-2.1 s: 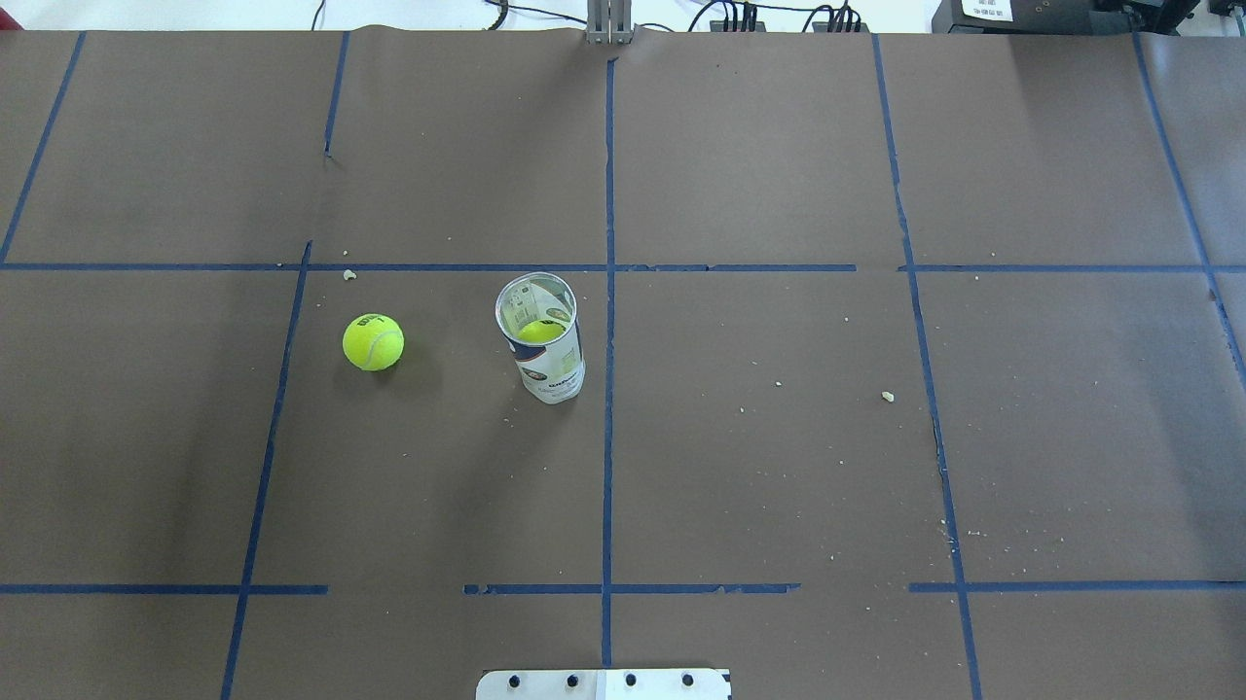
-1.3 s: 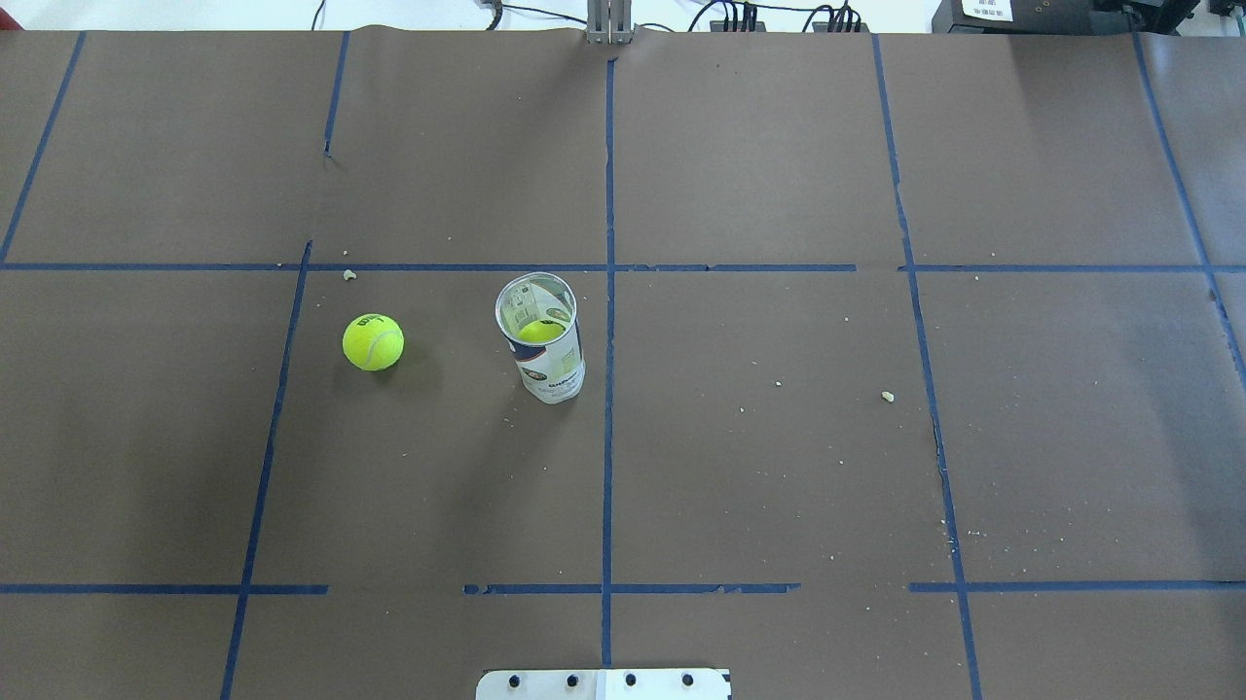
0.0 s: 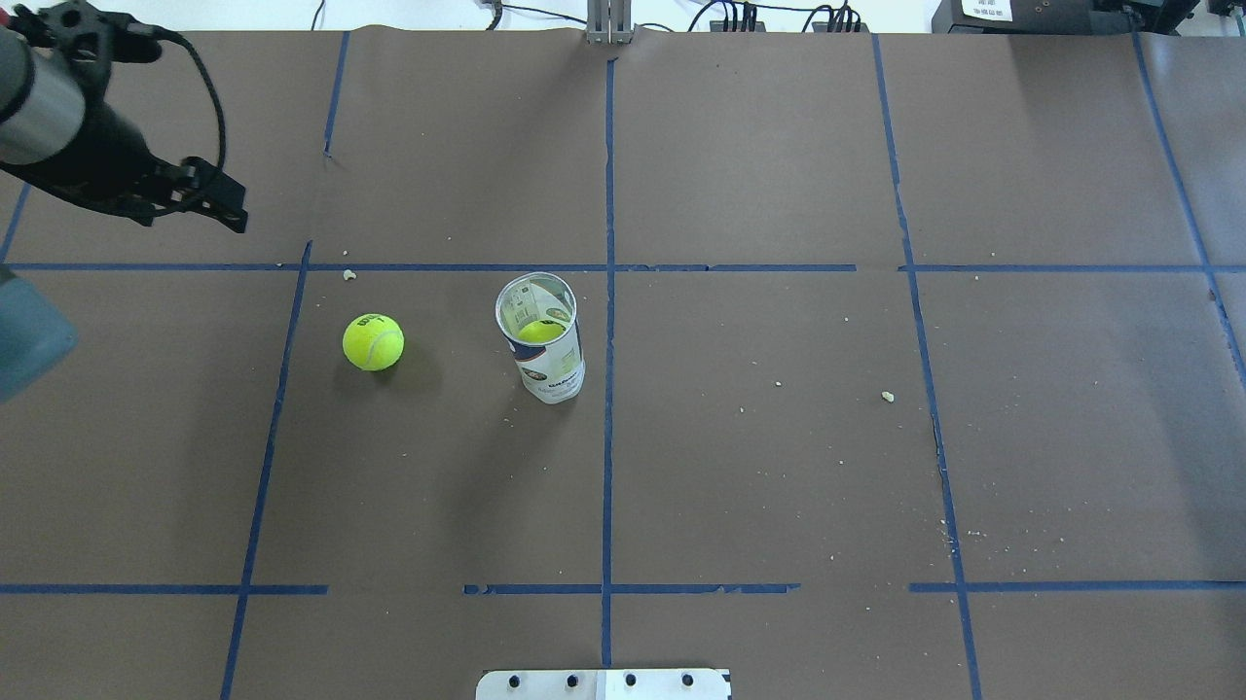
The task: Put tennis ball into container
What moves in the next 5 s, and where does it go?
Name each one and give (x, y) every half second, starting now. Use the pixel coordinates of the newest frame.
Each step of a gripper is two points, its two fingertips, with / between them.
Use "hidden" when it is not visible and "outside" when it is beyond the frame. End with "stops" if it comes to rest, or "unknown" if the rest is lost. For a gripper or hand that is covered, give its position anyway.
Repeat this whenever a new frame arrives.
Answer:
yellow tennis ball: (372, 342) (372, 342) (372, 342) (372, 342) (372, 342) (372, 342) (373, 342) (364, 323) (324, 258) (291, 201) (418, 234)
robot's left gripper: (153, 219)/(239, 226) (272, 271)/(352, 274) (312, 308)/(387, 308) (324, 325)/(396, 326) (331, 331)/(401, 332) (338, 342)/(408, 344) (342, 344)/(405, 345) (352, 332)/(400, 332) (298, 264)/(355, 264) (253, 202)/(322, 200) (375, 236)/(444, 225)

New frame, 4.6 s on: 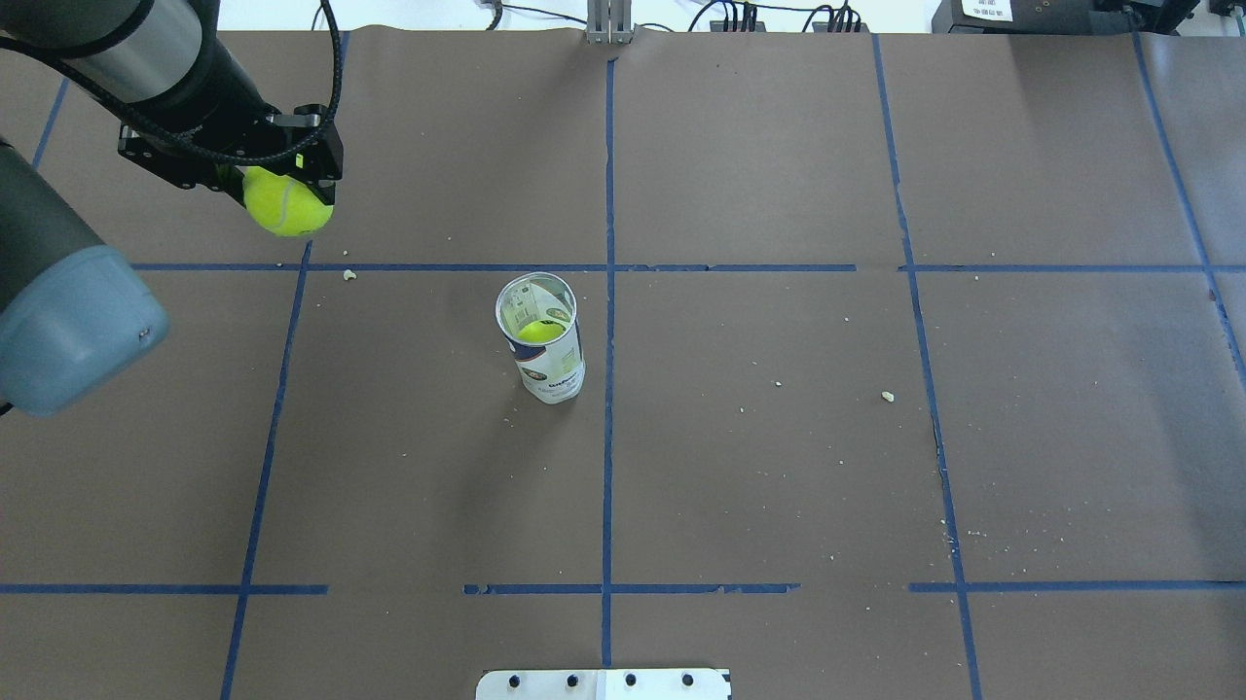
yellow tennis ball: (288, 194) (440, 240) (483, 258) (508, 271) (533, 284) (537, 299) (536, 315) stops
robot's left gripper: (262, 203)/(331, 200) (400, 246)/(470, 234) (486, 282)/(552, 270) (492, 275)/(554, 264) (503, 294)/(565, 284) (504, 300)/(568, 290) (486, 298)/(581, 284) (466, 293)/(562, 284) (320, 191)/(414, 199) (32, 126)/(124, 152) outside

